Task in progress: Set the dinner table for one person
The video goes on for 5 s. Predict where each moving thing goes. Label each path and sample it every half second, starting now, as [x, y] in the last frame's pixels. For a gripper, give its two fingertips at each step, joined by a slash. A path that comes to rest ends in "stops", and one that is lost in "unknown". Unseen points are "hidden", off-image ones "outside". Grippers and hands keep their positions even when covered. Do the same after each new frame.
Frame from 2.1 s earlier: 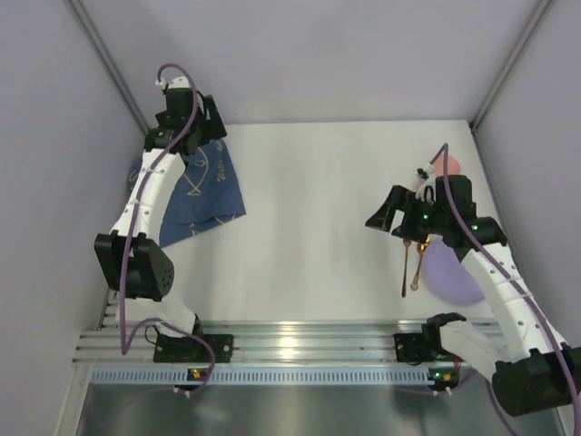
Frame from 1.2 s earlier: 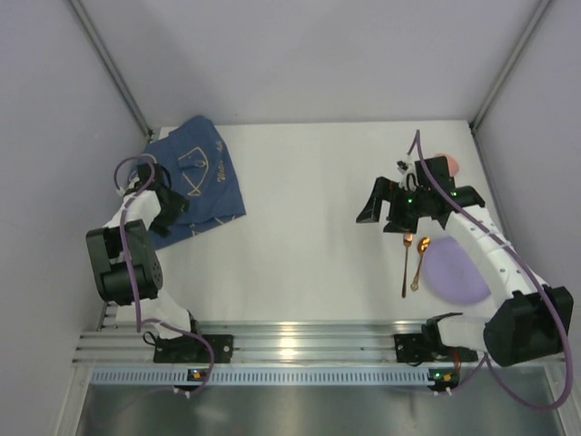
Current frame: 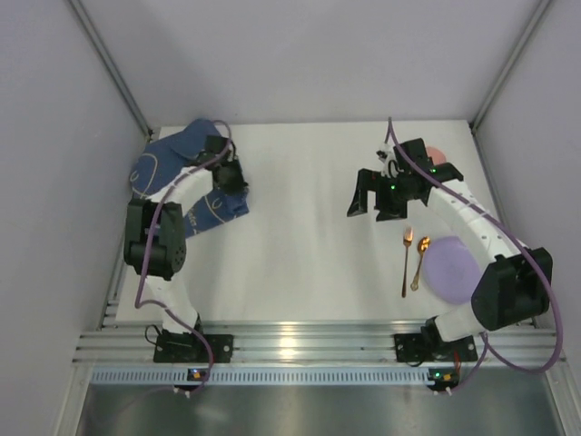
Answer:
blue cloth placemat: [189, 183] [233, 215] [246, 224] [246, 224] [246, 224] [246, 224] [251, 224] [262, 219] [280, 225] stops
pink cup: [426, 169] [430, 171] [434, 173] [437, 174] [432, 173] [427, 170] [428, 171] [434, 173] [436, 174] [434, 173] [429, 171]
robot's left gripper: [246, 191]/[246, 191] [329, 263]/[335, 267] [314, 210]/[339, 210] [211, 209]/[236, 194] [195, 229]/[222, 212] [199, 231]/[225, 215] [203, 232]/[228, 217] [206, 260]/[231, 247] [208, 265]/[232, 254] stops
robot's right gripper: [349, 214]/[376, 219] [344, 222]/[371, 225] [324, 173]/[346, 176] [271, 193]/[295, 192] [261, 226]/[285, 219] [274, 227]/[288, 221] [290, 219]/[290, 219] [335, 183]/[335, 183] [359, 220]/[381, 219] [309, 201]/[333, 194] [303, 222]/[319, 216]

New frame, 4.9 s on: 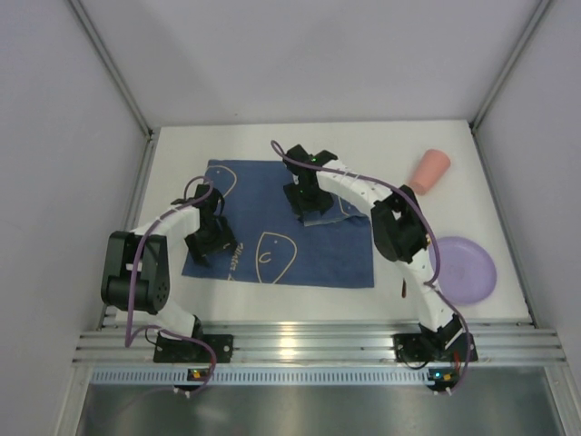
blue cloth placemat: [280, 225] [280, 225] [281, 225] [284, 224] [288, 224] [292, 225] stops
pink cup: [430, 172] [428, 170] [431, 172] [432, 173] [433, 173] [429, 172] [427, 172] [421, 178] stops
robot's left gripper: [208, 265]/[232, 254] [209, 264]/[232, 254] [209, 263]/[232, 254] [210, 262]/[232, 253] [212, 264]/[232, 253] [221, 271]/[241, 259] [221, 281]/[241, 269] stops
robot's right gripper: [302, 220]/[320, 213] [313, 218]/[313, 218] [338, 195]/[338, 195] [380, 170]/[406, 169] [423, 157]/[451, 164] [457, 135]/[477, 152] [433, 133]/[442, 151] [425, 151]/[434, 169] [425, 152]/[434, 169] [426, 152]/[435, 168] [440, 132]/[446, 148]

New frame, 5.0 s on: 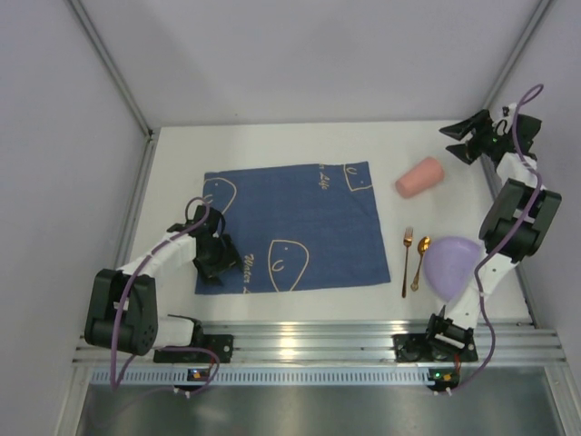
pink cup: [420, 177] [423, 181] [419, 185] [418, 192] [401, 198] [406, 158] [360, 177] stops
robot's left gripper: [222, 283]/[242, 271] [222, 283]/[242, 271] [225, 283]/[245, 271] [226, 282]/[246, 271] [227, 282]/[248, 271] [228, 280]/[249, 269] [226, 265]/[250, 255] [225, 262]/[250, 253] [227, 252]/[253, 244] [321, 237]/[346, 245] [372, 249]/[395, 260]
robot's right gripper: [441, 131]/[447, 147] [437, 144]/[444, 160] [431, 156]/[439, 172] [429, 159]/[436, 175] [414, 190]/[417, 194] [408, 156]/[408, 156] [346, 169]/[346, 169] [346, 177]/[351, 176] [338, 166]/[368, 161] [451, 221]/[487, 239] [432, 244]/[463, 262]

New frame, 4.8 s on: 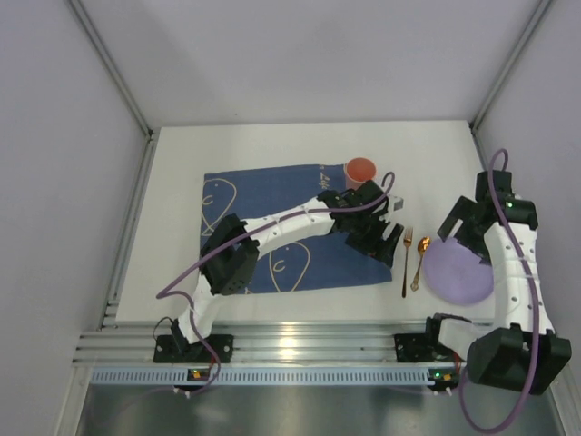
purple plate: [458, 270] [461, 269] [475, 264] [468, 234] [354, 184] [296, 204] [285, 231] [281, 233] stops
robot's left gripper: [368, 253]/[390, 265] [350, 261]/[373, 272] [327, 244]/[351, 251] [320, 242]/[344, 249] [254, 200]/[285, 195] [168, 234]/[194, 213] [169, 246]/[194, 226] [193, 233]/[223, 220] [239, 219]/[268, 215] [246, 213]/[275, 209] [249, 209]/[277, 206]
robot's right gripper: [448, 241]/[482, 260] [433, 227]/[455, 240] [442, 242]/[447, 244] [465, 213]/[465, 213] [355, 123]/[355, 123] [266, 218]/[266, 218] [257, 245]/[259, 244] [304, 187]/[319, 182] [388, 249]/[400, 250] [395, 250]/[405, 252] [404, 255]/[410, 256]

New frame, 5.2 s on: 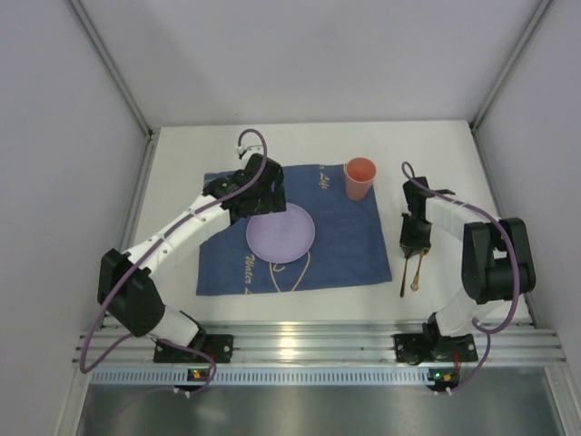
copper fork: [406, 261] [402, 210] [413, 163] [407, 176] [395, 175] [256, 180] [233, 221] [230, 246] stops
robot's left gripper: [249, 207]/[278, 204] [273, 204]/[302, 205] [355, 188]/[380, 195] [385, 201]/[404, 207] [394, 205]/[394, 205] [263, 206]/[263, 206] [239, 245]/[239, 245] [237, 265]/[237, 265] [214, 266]/[234, 256] [211, 238]/[229, 228] [213, 236]/[230, 226]
robot's right gripper: [408, 255]/[408, 255] [406, 216]/[406, 216] [416, 156]/[416, 156] [410, 170]/[410, 171] [389, 160]/[420, 173] [384, 177]/[415, 189] [384, 185]/[416, 196] [385, 195]/[416, 206] [389, 207]/[421, 217] [400, 262]/[427, 279] [417, 263]/[429, 269]

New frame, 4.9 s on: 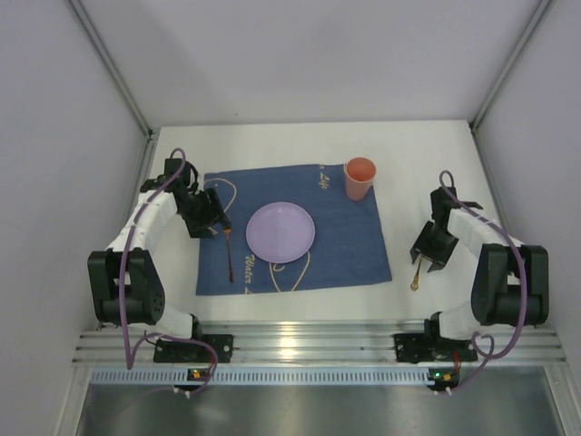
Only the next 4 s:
gold spoon: [419, 262] [422, 262] [421, 214] [371, 222] [340, 229] [335, 233] stops
robot's left gripper: [213, 236]/[230, 226] [215, 235]/[232, 225] [214, 230]/[230, 220] [210, 228]/[226, 218] [199, 235]/[217, 224] [195, 237]/[214, 226] [189, 219]/[211, 206] [181, 204]/[208, 187] [180, 200]/[207, 183]
robot's right gripper: [417, 262]/[429, 269] [425, 261]/[425, 261] [423, 211]/[423, 212] [355, 201]/[355, 200] [337, 225]/[337, 225] [326, 225]/[350, 223] [374, 232]/[403, 227] [400, 256]/[430, 260] [400, 257]/[432, 261]

